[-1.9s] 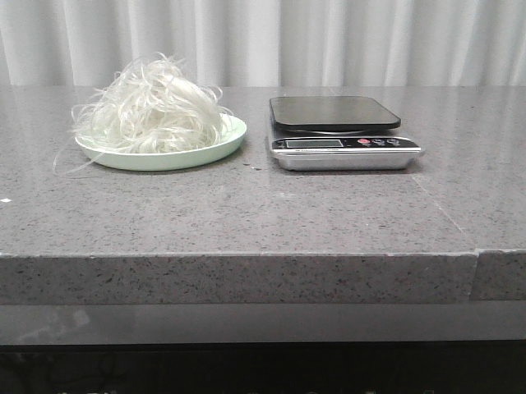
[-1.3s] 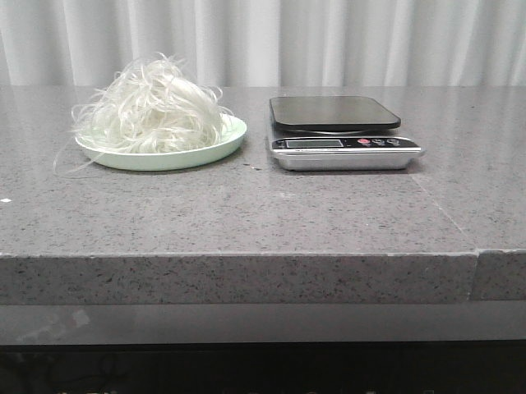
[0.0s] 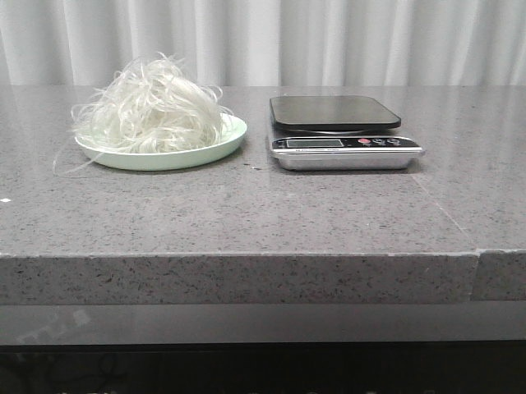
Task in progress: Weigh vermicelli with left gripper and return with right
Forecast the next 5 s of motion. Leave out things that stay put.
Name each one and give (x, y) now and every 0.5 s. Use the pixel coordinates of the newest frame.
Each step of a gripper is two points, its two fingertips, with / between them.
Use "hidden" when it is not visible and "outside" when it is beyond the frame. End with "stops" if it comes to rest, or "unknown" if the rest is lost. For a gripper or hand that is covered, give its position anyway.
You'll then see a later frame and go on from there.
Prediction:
white vermicelli bundle: (153, 110) (153, 110) (153, 110) (153, 110) (153, 110) (156, 114) (166, 70) (175, 25) (210, 21) (264, 45) (318, 70)
left gripper: outside outside outside outside (93, 51)/(157, 59) (138, 93)/(203, 104) outside outside outside outside (299, 12)/(354, 19)

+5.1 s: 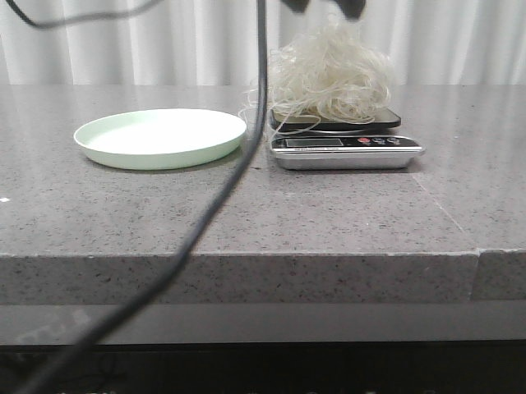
white vermicelli bundle: (330, 76) (330, 76) (330, 76) (330, 76) (330, 76) (330, 77) (330, 78) (269, 51) (169, 5) (170, 94) (171, 107)
right gripper: outside outside outside outside outside outside (315, 48)/(337, 44) outside outside (157, 30)/(185, 27) (152, 10)/(204, 6)

